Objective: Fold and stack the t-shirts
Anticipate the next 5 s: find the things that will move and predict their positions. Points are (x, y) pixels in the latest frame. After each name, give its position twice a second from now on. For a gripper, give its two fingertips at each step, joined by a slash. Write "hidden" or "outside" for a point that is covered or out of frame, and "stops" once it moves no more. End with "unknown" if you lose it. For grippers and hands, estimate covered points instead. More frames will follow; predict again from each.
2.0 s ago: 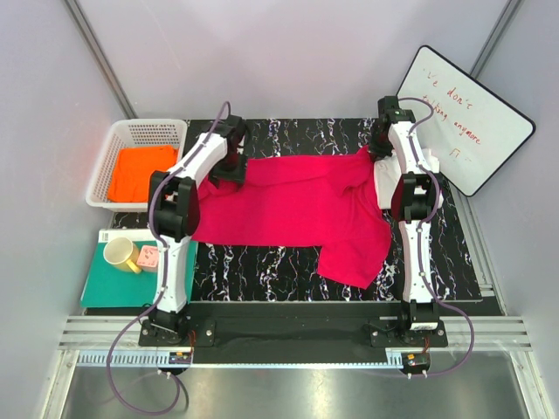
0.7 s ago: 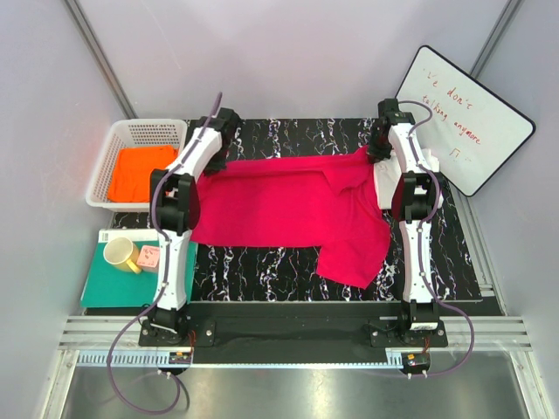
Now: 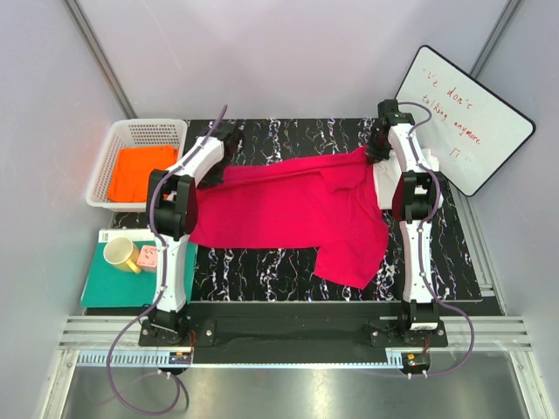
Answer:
robot's left gripper: (197, 188)/(200, 189) (180, 183)/(206, 189) (194, 181)/(211, 184) (190, 190)/(202, 191) (201, 196)/(201, 196) (193, 182)/(193, 182) (190, 180)/(190, 180) (189, 180)/(215, 178) (176, 171)/(203, 168) (192, 177)/(218, 173) (203, 189)/(227, 182)
robot's right gripper: (369, 164)/(369, 164) (357, 156)/(375, 163) (354, 159)/(376, 169) (349, 169)/(371, 180) (349, 163)/(370, 174) (348, 161)/(368, 172) (347, 163)/(368, 175) (347, 175)/(365, 185) (345, 182)/(352, 186) (346, 182)/(349, 184) (344, 176)/(358, 183)

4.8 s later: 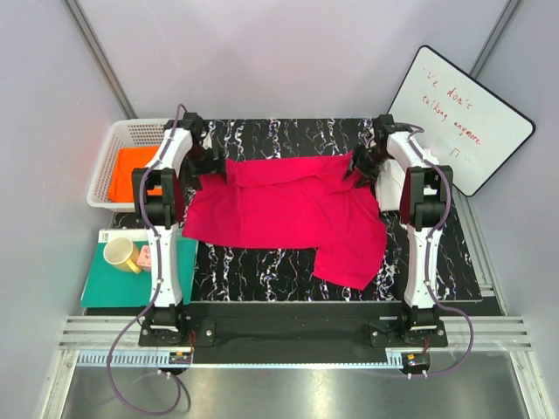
robot's left gripper: (203, 189)/(227, 183) (209, 181)/(234, 176) (231, 182)/(256, 182) (224, 195)/(249, 196) (212, 196)/(238, 195) (218, 185)/(244, 185) (220, 197)/(247, 196) stops
robot's right gripper: (343, 180)/(355, 187) (355, 174)/(355, 174) (347, 162)/(347, 162) (359, 175)/(359, 175) (365, 175)/(365, 175) (357, 171)/(359, 171) (349, 193)/(362, 209) (346, 174)/(352, 193) (346, 177)/(350, 192) (346, 180)/(348, 186) (347, 180)/(347, 180)

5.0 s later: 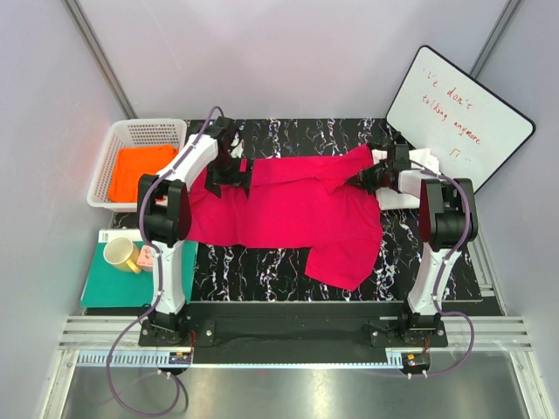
robot's left gripper: (222, 197)/(248, 197) (222, 197)/(248, 197) (222, 197)/(248, 197) (222, 197)/(248, 197) (222, 197)/(248, 197) (222, 197)/(248, 197) (222, 197)/(248, 197) (220, 194)/(246, 194) (192, 203)/(221, 200) (177, 235)/(205, 223) (174, 245)/(201, 231)
robot's right gripper: (347, 181)/(347, 181) (350, 172)/(350, 172) (347, 181)/(355, 195) (353, 181)/(364, 194) (359, 204)/(359, 204) (356, 200)/(356, 200) (354, 197)/(354, 197) (365, 198)/(368, 200) (361, 209)/(387, 223) (355, 243)/(377, 262) (353, 275)/(368, 297)

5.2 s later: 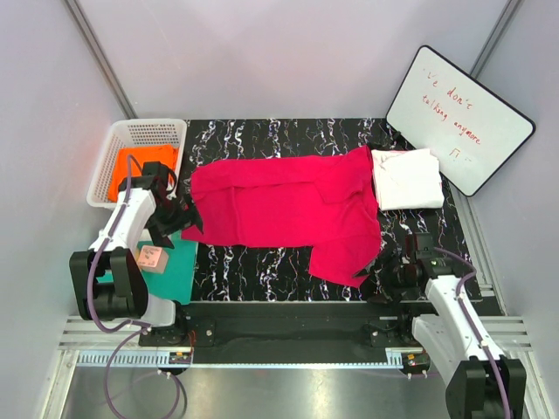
red t-shirt: (294, 208) (294, 208) (294, 208) (293, 206) (292, 204) (292, 204) (292, 204) (292, 204) (294, 202) (295, 196) (290, 190)
robot's left gripper: (174, 246)/(201, 231) (171, 239)/(199, 226) (171, 242)/(199, 231) (180, 233)/(194, 228) (185, 230)/(191, 228) (174, 235)/(192, 230) (179, 251)/(196, 244) (186, 246)/(202, 240) (198, 234)/(198, 234) (193, 212)/(193, 212) (197, 203)/(197, 203)
robot's right gripper: (353, 277)/(367, 299) (356, 276)/(365, 291) (359, 274)/(359, 274) (359, 265)/(359, 265) (360, 255)/(360, 255) (360, 255)/(360, 255) (359, 256)/(359, 256) (358, 255)/(358, 255) (357, 253)/(357, 253) (358, 226)/(358, 226) (355, 185)/(355, 185)

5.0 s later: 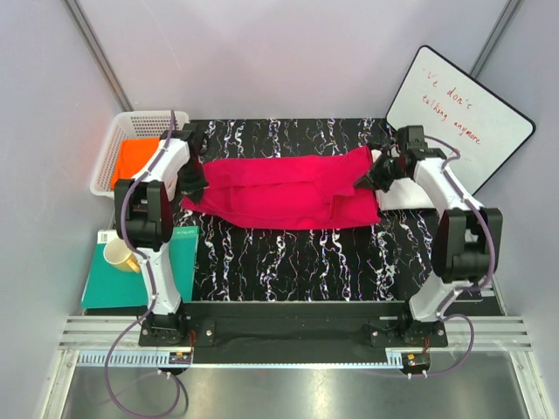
robot's left gripper: (197, 203)/(197, 203) (188, 199)/(214, 194) (181, 195)/(209, 192) (180, 188)/(208, 185) (202, 177)/(208, 177) (205, 194)/(213, 194) (206, 197)/(217, 196) (208, 201)/(219, 201) (201, 199)/(222, 198) (207, 202)/(224, 199) (217, 204)/(217, 204)
robot's right gripper: (355, 185)/(355, 185) (348, 167)/(348, 167) (348, 150)/(348, 150) (349, 159)/(358, 168) (341, 148)/(352, 158) (328, 151)/(338, 161) (309, 157)/(320, 166) (302, 162)/(313, 169) stops

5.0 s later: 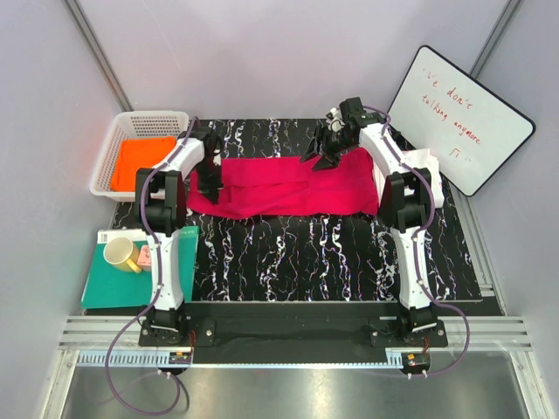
robot's left gripper: (217, 204)/(217, 204) (214, 196)/(214, 196) (209, 189)/(209, 189) (203, 175)/(205, 174) (195, 178)/(220, 170) (223, 169)/(223, 169) (217, 183)/(217, 183) (217, 196)/(217, 196) (244, 229)/(244, 229) (247, 207)/(247, 207) (231, 200)/(231, 200)
robot's right gripper: (301, 162)/(311, 170) (300, 164)/(311, 171) (300, 167)/(310, 174) (301, 170)/(312, 177) (310, 176)/(320, 180) (326, 187)/(326, 187) (333, 189)/(333, 189) (334, 176)/(334, 176) (322, 157)/(322, 157) (326, 152)/(326, 152) (355, 166)/(355, 166)

